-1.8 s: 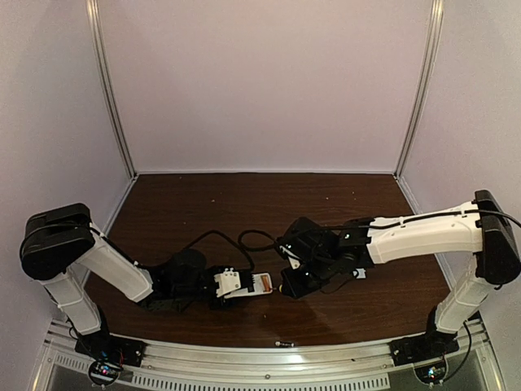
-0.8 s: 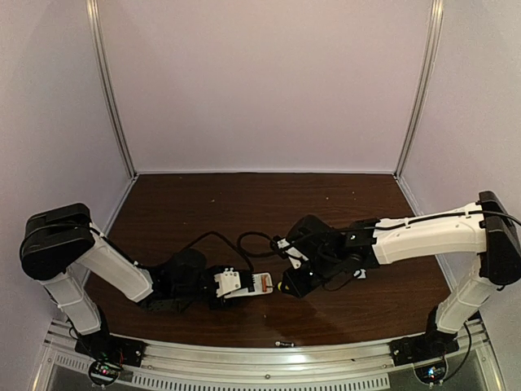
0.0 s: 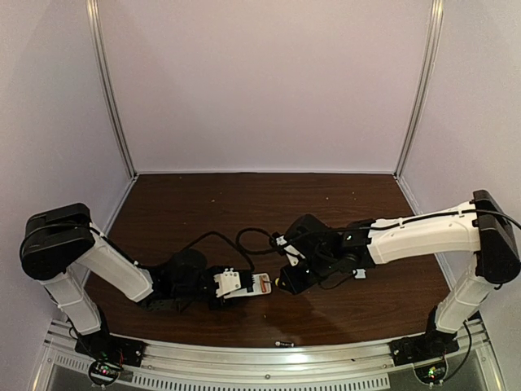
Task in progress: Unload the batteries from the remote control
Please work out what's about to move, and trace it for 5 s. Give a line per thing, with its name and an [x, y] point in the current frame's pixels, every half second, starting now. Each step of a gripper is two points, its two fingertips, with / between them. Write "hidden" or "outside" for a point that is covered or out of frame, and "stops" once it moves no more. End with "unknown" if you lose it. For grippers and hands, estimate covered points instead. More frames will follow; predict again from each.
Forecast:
white remote control: [247, 286] [247, 284] [247, 284] [248, 281] [249, 277] [246, 274] [244, 267] [209, 239] [181, 228] [181, 234] [181, 237]
orange battery: [262, 284] [261, 283] [261, 283] [264, 288] [269, 293] [277, 302] stops
yellow-handled screwdriver: [282, 282] [282, 282] [282, 283] [282, 282] [282, 282] [283, 281] [289, 269] [306, 258] [317, 250] stops
left gripper: [253, 282]/[251, 292] [252, 280]/[250, 290] [252, 280]/[250, 290] [254, 277]/[251, 287] [255, 273]/[252, 284] [254, 269]/[251, 280] [252, 260]/[249, 271] [213, 231]/[212, 243] [176, 220]/[186, 231] [173, 230]/[186, 234] [173, 232]/[186, 236]
right gripper: [279, 287]/[280, 278] [280, 287]/[282, 278] [281, 288]/[283, 278] [281, 287]/[284, 277] [281, 287]/[284, 277] [282, 286]/[285, 276] [288, 274]/[293, 265] [305, 263]/[312, 254] [316, 256]/[323, 248] stops

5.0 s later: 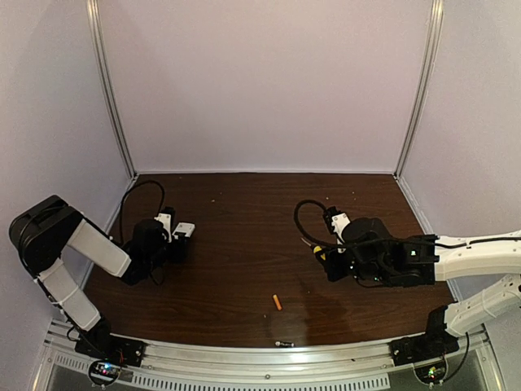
yellow-handled screwdriver: [317, 250] [317, 250] [316, 250] [311, 249] [306, 249] stops
left gripper: [173, 232]/[186, 236] [174, 236]/[188, 238] [180, 235]/[190, 234] [180, 234]/[191, 234] [181, 233]/[192, 233] [181, 231]/[193, 232] [181, 231]/[193, 232] [181, 231]/[193, 232] [181, 230]/[193, 232] [179, 228]/[191, 227] [164, 216]/[173, 213]
right gripper: [316, 256]/[323, 248] [316, 256]/[323, 248] [314, 256]/[322, 248] [307, 254]/[315, 249] [301, 253]/[309, 250] [298, 251]/[307, 249] [297, 252]/[307, 250] [296, 252]/[308, 250] [294, 245]/[308, 243] [303, 230]/[316, 229] [333, 211]/[345, 211]

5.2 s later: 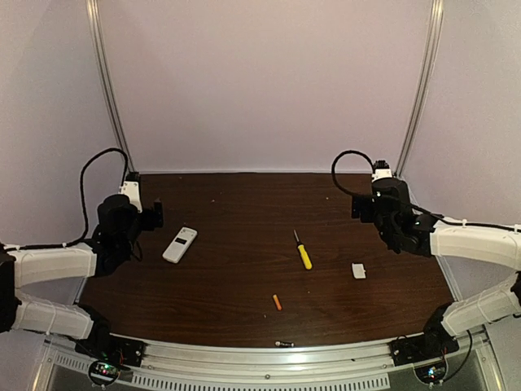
left gripper: [153, 207]/[160, 203] [140, 211]/[147, 207] [135, 216]/[141, 212] stops
right gripper: [353, 200]/[364, 200] [371, 210]/[381, 209] [381, 217]/[390, 217] [389, 220]/[397, 220] [387, 215]/[396, 215] stops

